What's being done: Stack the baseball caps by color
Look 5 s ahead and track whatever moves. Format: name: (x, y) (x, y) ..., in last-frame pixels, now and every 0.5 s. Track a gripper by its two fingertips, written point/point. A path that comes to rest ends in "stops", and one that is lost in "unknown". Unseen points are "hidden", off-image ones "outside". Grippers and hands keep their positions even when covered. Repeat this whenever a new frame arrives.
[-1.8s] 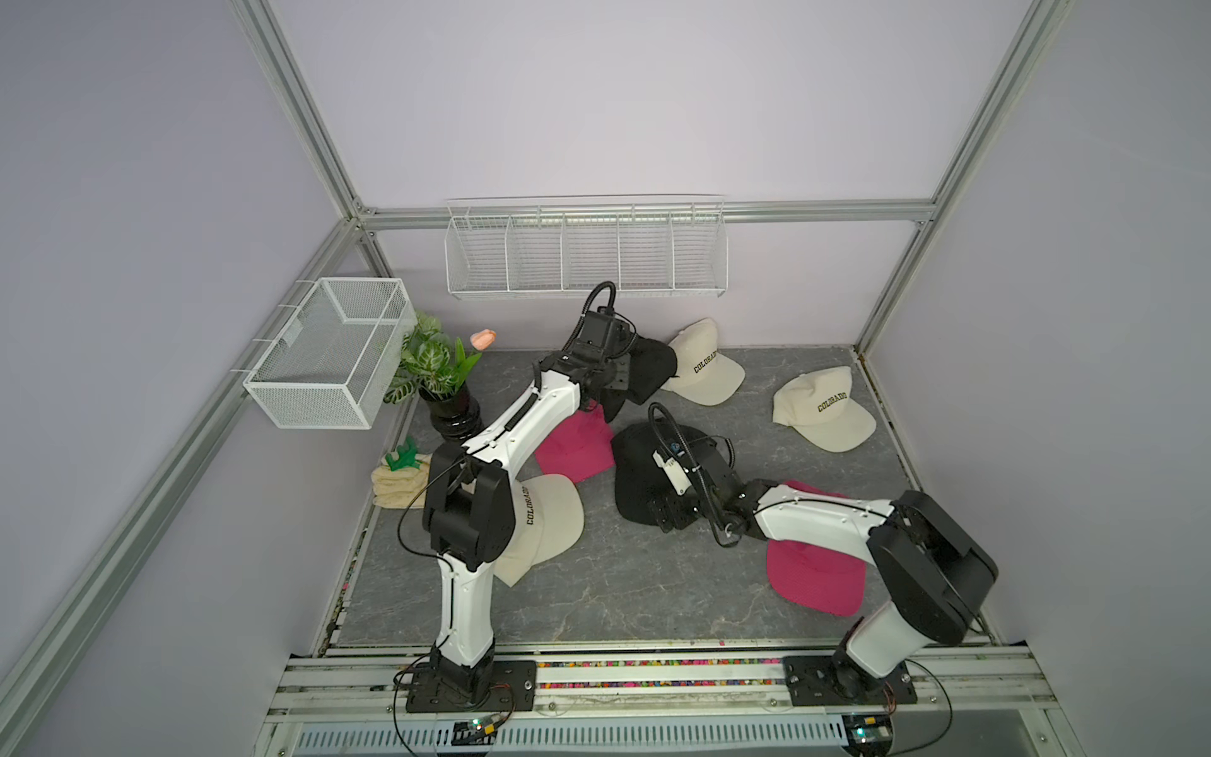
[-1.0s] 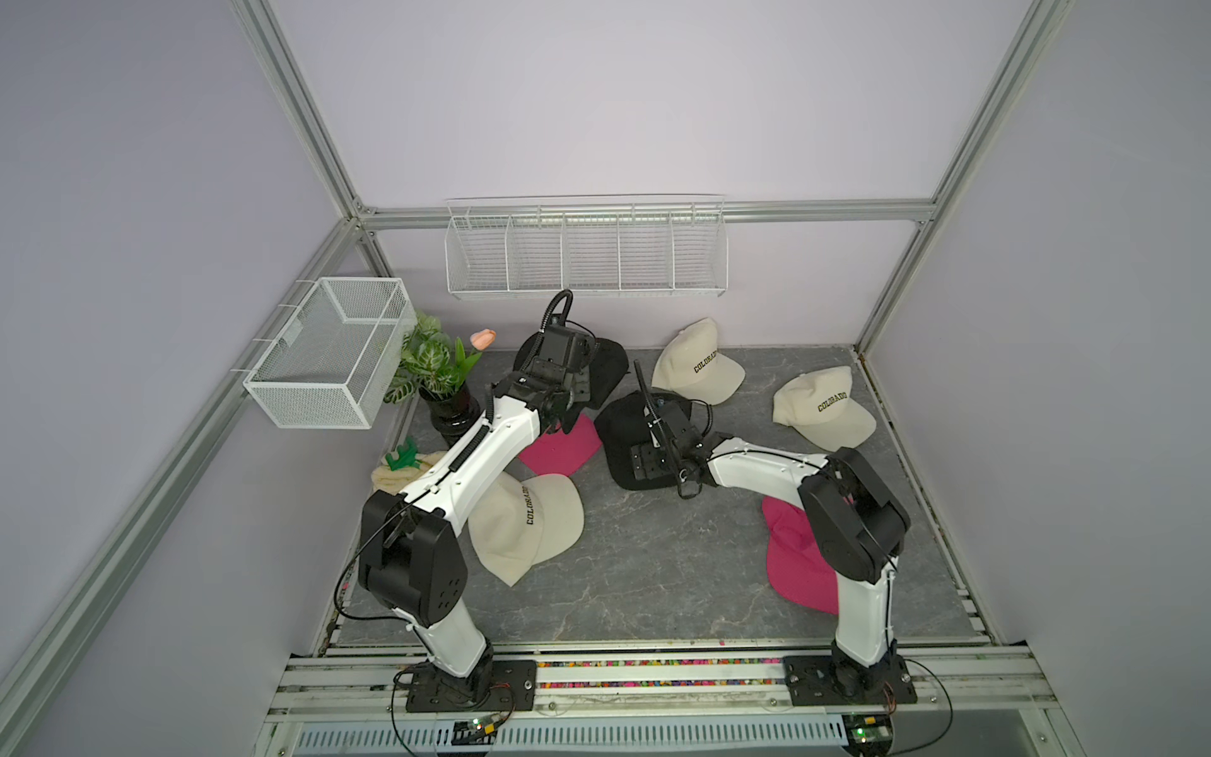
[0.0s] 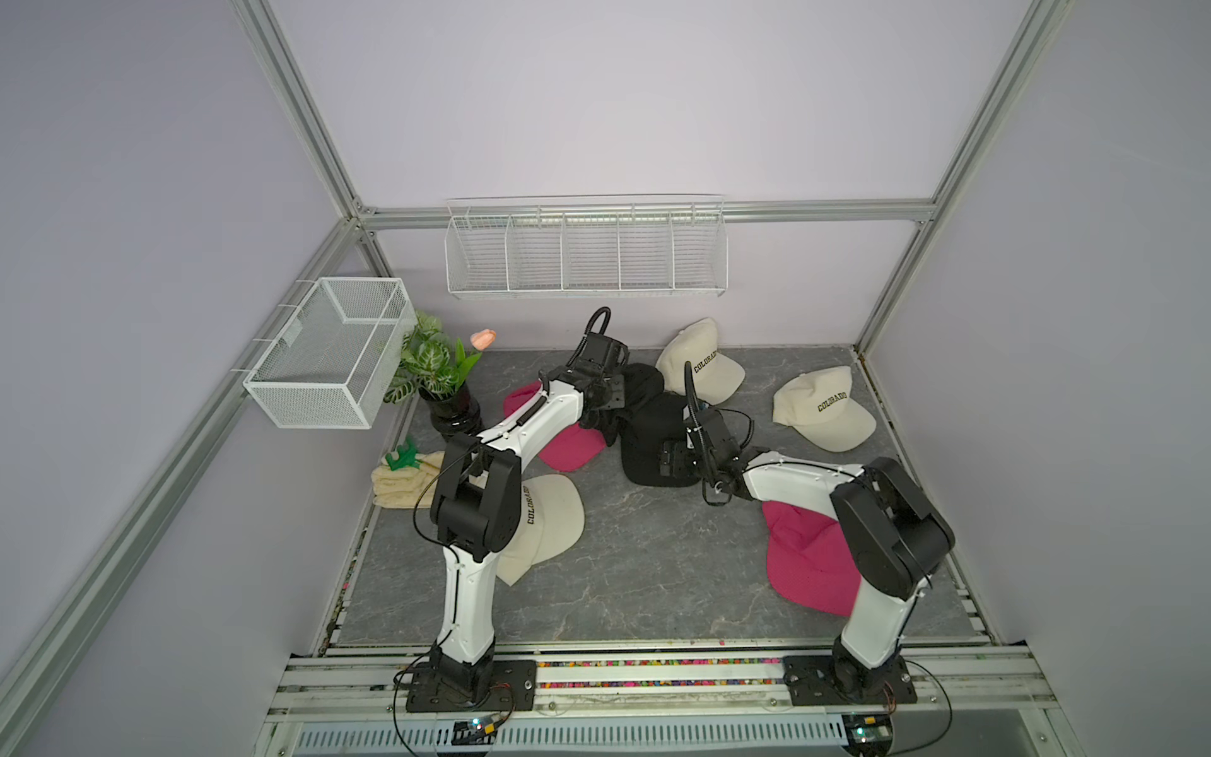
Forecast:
black baseball cap: (628, 396) (620, 366) (636, 354) (649, 354) (649, 354) (659, 360) (668, 369) (665, 387) (668, 397) (668, 396) (663, 375)
robot's left gripper: (605, 393)/(608, 393) (589, 362)/(591, 362) (605, 359)/(608, 358) (618, 358)/(620, 358) (620, 358)/(622, 358) (579, 368)/(600, 361) (579, 384)/(609, 365) (616, 395)/(630, 375) (626, 396)/(628, 389) (615, 378)/(615, 377) (594, 339)/(594, 338)
robot's right gripper: (659, 454)/(694, 455) (669, 412)/(701, 417) (662, 372)/(678, 384) (638, 372)/(653, 386) (640, 359)/(642, 361) (657, 359)/(657, 359) (657, 371)/(657, 369) (660, 393)/(659, 390) (676, 400)/(674, 397) (688, 410)/(681, 385) (707, 404)/(721, 406)

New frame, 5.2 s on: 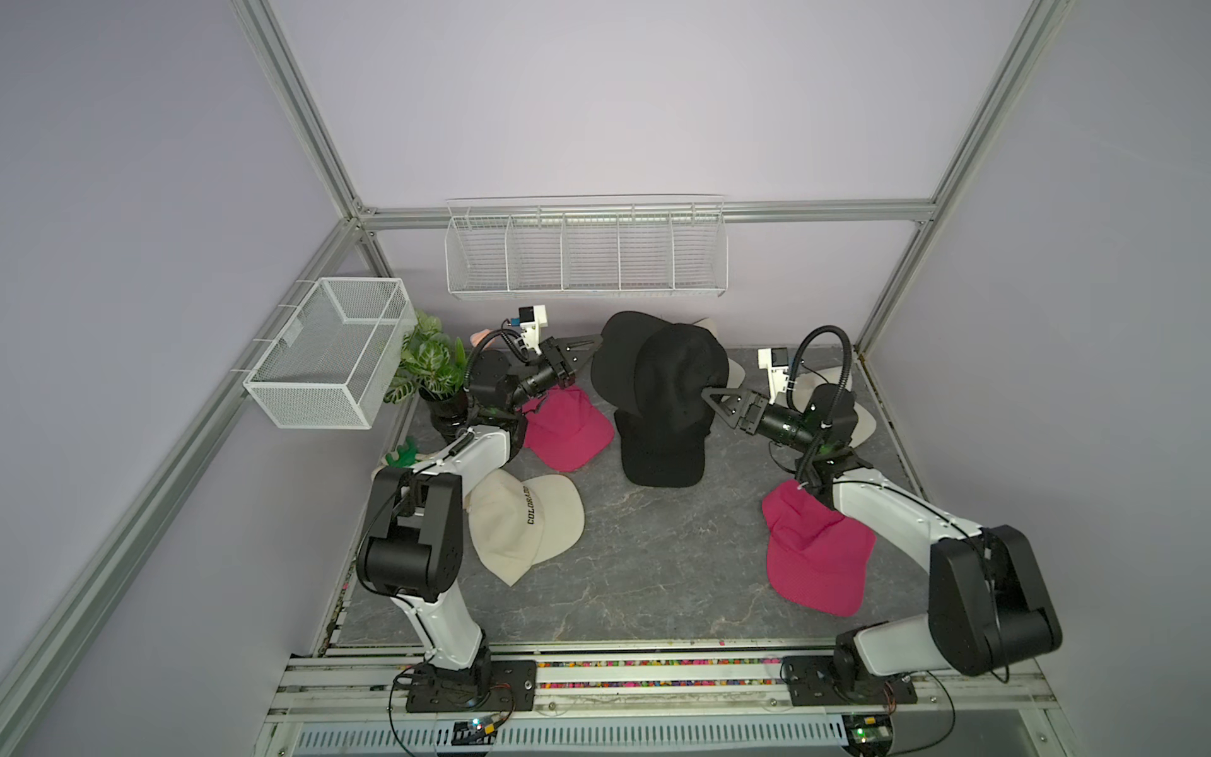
black baseball cap: (660, 367) (666, 371) (665, 380) (666, 400) (660, 447) (661, 484) (666, 492) (666, 498) (651, 486) stops
robot's left gripper: (601, 340)/(601, 339) (607, 339)/(607, 338) (601, 350)/(601, 349) (597, 363)/(599, 360) (568, 357)/(605, 358) (624, 407)/(646, 443) (638, 437)/(649, 473) (645, 458)/(649, 483) (642, 454)/(642, 456) (634, 448)/(634, 449) (633, 447)/(634, 449)
robot's right gripper: (702, 391)/(710, 394) (695, 380)/(697, 378) (704, 379)/(704, 379) (685, 373)/(685, 372) (657, 443)/(657, 440) (667, 501)/(665, 498) (678, 503)/(676, 499) (675, 499)/(673, 495) (688, 498)/(680, 474) (700, 500)/(695, 478) (703, 489)/(701, 478)

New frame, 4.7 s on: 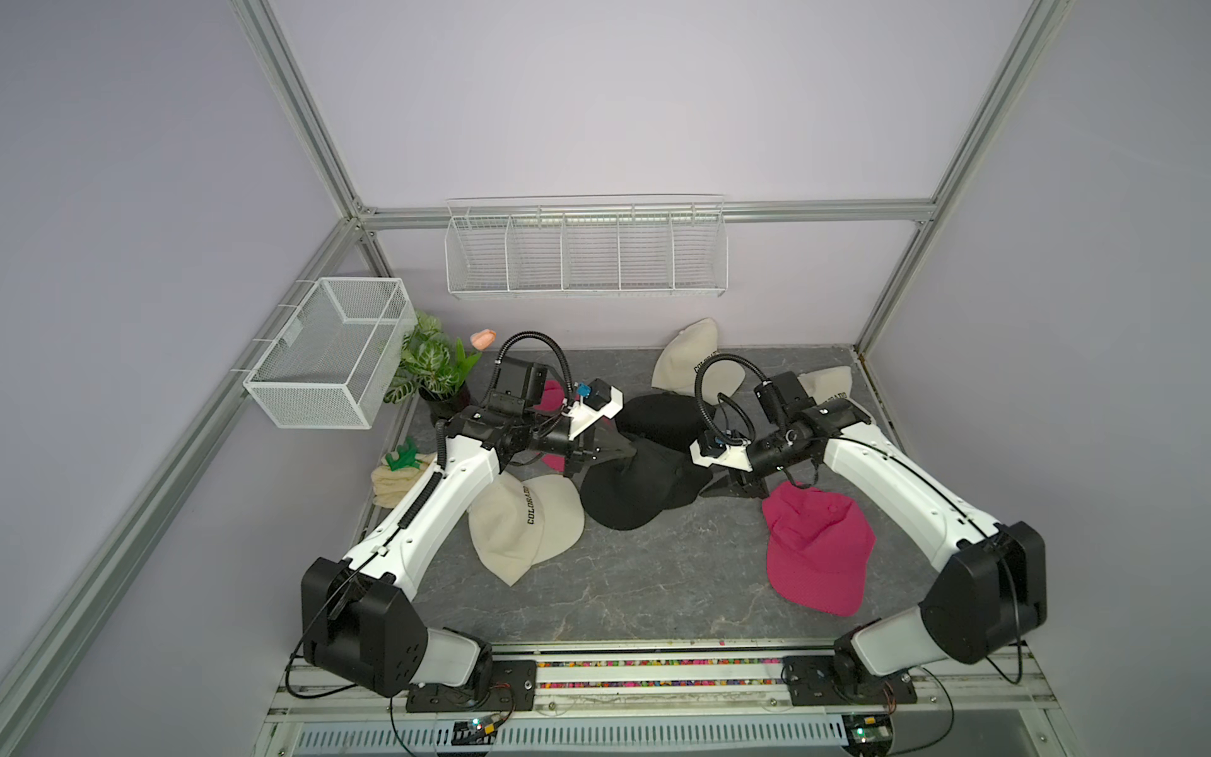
black baseball cap: (643, 483) (650, 473) (660, 454) (662, 446) (664, 439) stops
robot's left gripper: (633, 447)/(634, 449) (633, 436)/(634, 438) (640, 403)/(641, 404) (643, 396)/(644, 397) (638, 401)/(639, 401) (623, 392)/(639, 400) (570, 375)/(612, 378) (560, 418)/(600, 411) (604, 445)/(625, 442) (617, 445)/(627, 444) (604, 446)/(622, 444)
robot's right gripper: (702, 495)/(697, 477) (706, 478)/(705, 476) (724, 429)/(724, 427) (726, 415)/(725, 411) (718, 409)/(719, 406) (720, 404)/(732, 393) (734, 398)/(771, 393) (724, 400)/(757, 401) (691, 441)/(723, 442) (685, 454)/(702, 455) (681, 449)/(706, 453)

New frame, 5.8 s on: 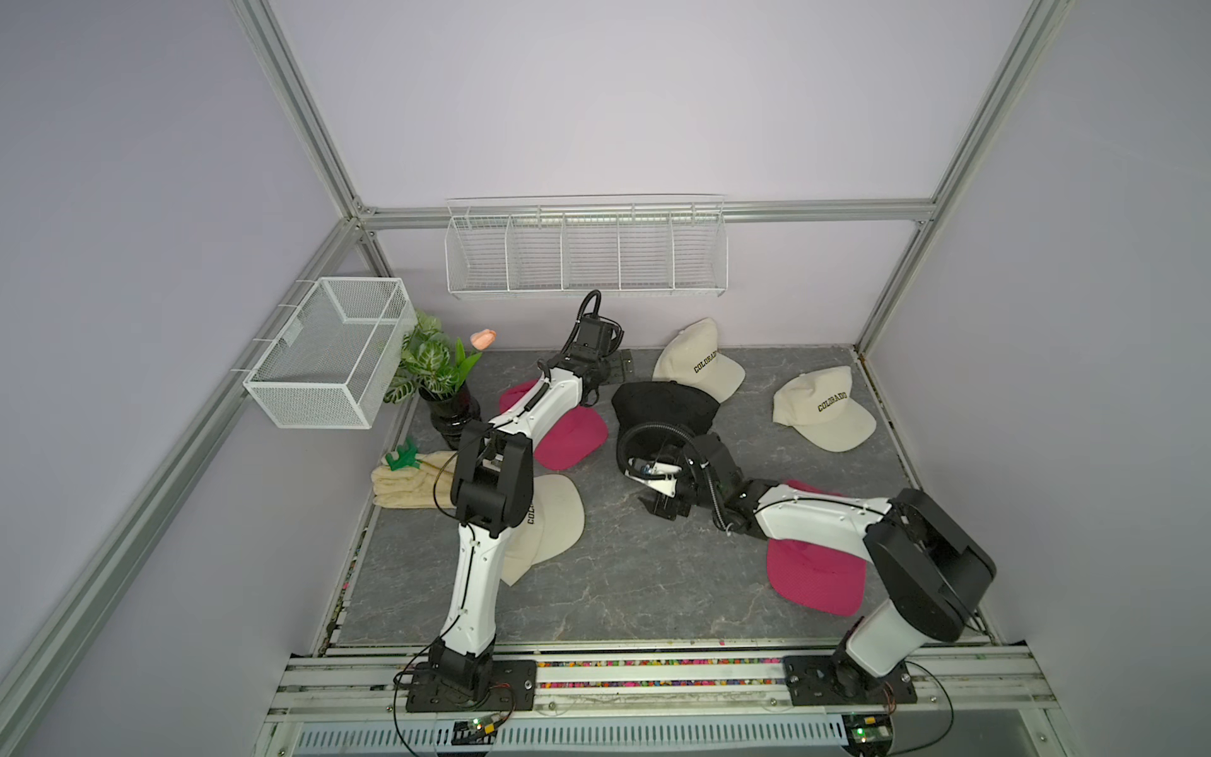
black baseball cap: (664, 431) (664, 431) (663, 428) (662, 422) (662, 422) (662, 422) (660, 421) (648, 413) (633, 407) (615, 390) (609, 374)
black baseball cap: (662, 433) (662, 433) (662, 430) (662, 424) (662, 424) (662, 424) (660, 422) (648, 415) (633, 409) (615, 392) (609, 375)
robot's left gripper: (589, 369)/(629, 365) (603, 365)/(642, 364) (607, 371)/(645, 371) (605, 371)/(643, 373) (550, 355)/(593, 350) (564, 380)/(605, 371) (559, 420)/(597, 406) (521, 434)/(558, 417) (530, 418)/(568, 400) (563, 420)/(598, 405) (573, 407)/(606, 392)
robot's right gripper: (640, 497)/(653, 457) (645, 497)/(645, 464) (654, 466)/(656, 451) (663, 465)/(666, 450) (662, 476)/(669, 447) (673, 429)/(706, 408) (686, 427)/(716, 428) (673, 421)/(701, 421) (640, 420)/(666, 418) (631, 401)/(656, 404) (622, 377)/(646, 384)

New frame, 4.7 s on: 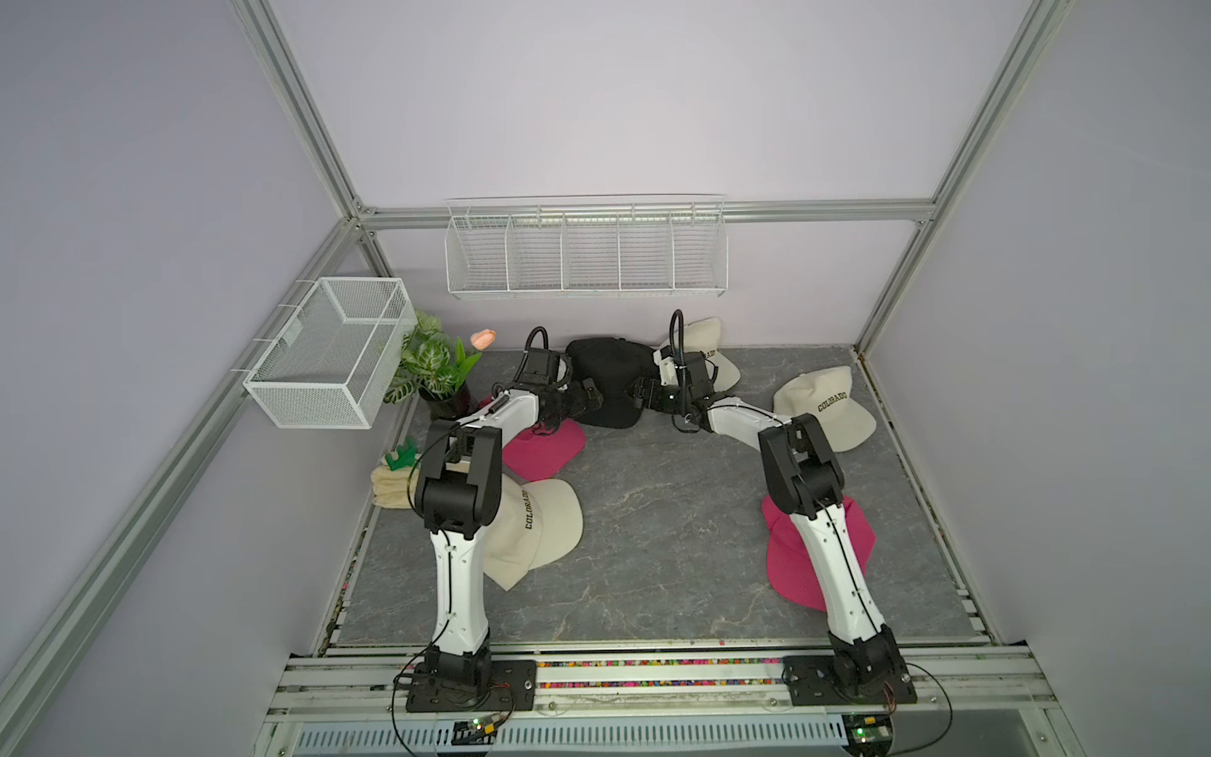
beige Colorado baseball cap: (696, 358) (694, 358) (694, 358) (694, 358) (694, 356) (728, 350) (716, 359) (710, 346) (708, 339) (709, 333) (646, 360)
robot's left gripper: (569, 414)/(603, 399) (575, 407)/(608, 392) (577, 411)/(609, 394) (555, 410)/(590, 390) (549, 411)/(585, 391) (554, 408)/(588, 388) (602, 393)/(629, 373) (670, 373)/(688, 360) (680, 375)/(694, 361) (694, 354)/(695, 354) (628, 372)/(629, 371)
robot's right gripper: (623, 390)/(647, 396) (649, 374)/(675, 383) (736, 378)/(760, 399) (714, 371)/(727, 398) (705, 371)/(708, 380) (739, 367)/(739, 368) (728, 389)/(729, 390) (716, 374)/(716, 375) (723, 365)/(724, 366) (714, 369)/(717, 376) (709, 379)/(735, 395)

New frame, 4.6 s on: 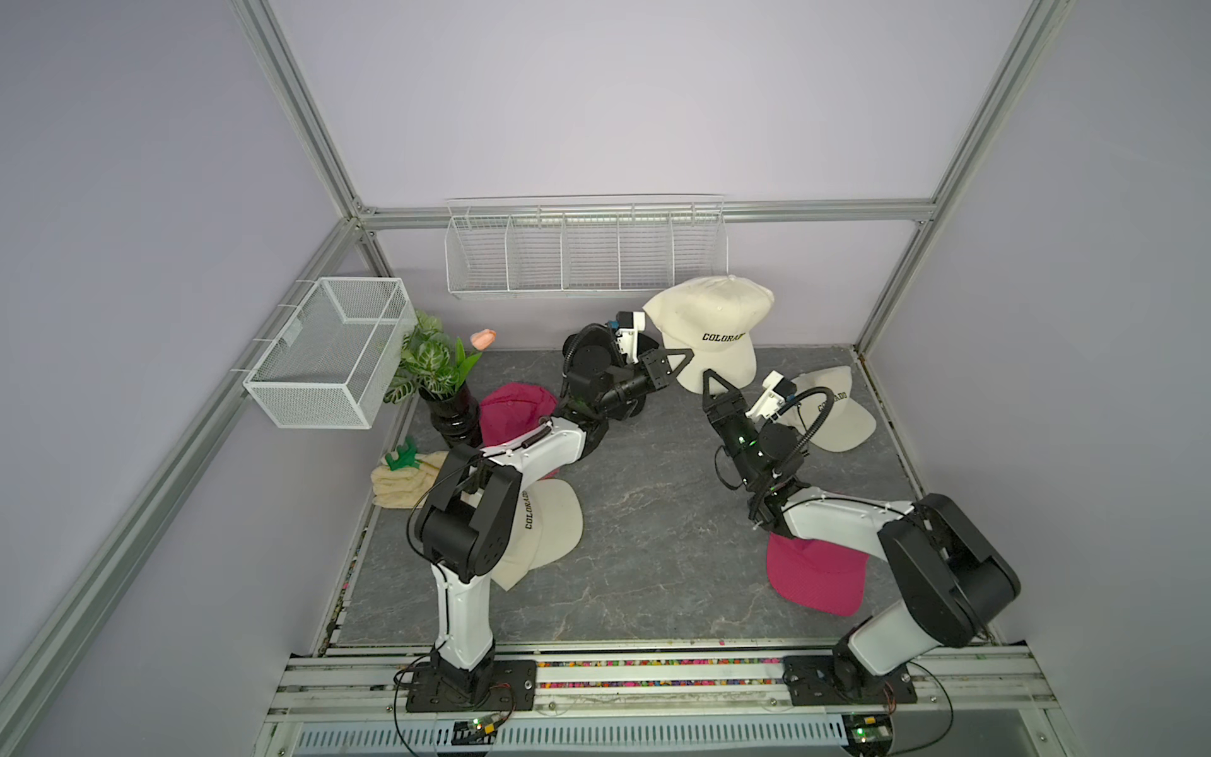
beige Colorado baseball cap: (710, 331) (630, 367) (640, 394) (647, 402) (655, 409) (653, 396) (645, 392) (654, 408) (691, 484) (664, 492) (657, 492)
robot's left gripper: (690, 355)/(691, 354) (621, 381)/(623, 380) (620, 406)/(622, 407) (623, 420)/(624, 422) (623, 419)/(624, 422) (619, 401)/(619, 403) (615, 380)/(616, 382) (618, 377)/(619, 379) (604, 369)/(616, 412) (648, 403)/(649, 439) (657, 439)/(653, 466)
robot's right gripper: (707, 370)/(712, 380) (723, 378)/(752, 393) (713, 391)/(746, 375) (708, 438)/(722, 403) (702, 434)/(711, 397) (690, 453)/(686, 412) (684, 454)/(681, 424) (687, 429)/(687, 426) (688, 441)/(688, 439) (678, 473)/(677, 471) (680, 482)/(679, 479)

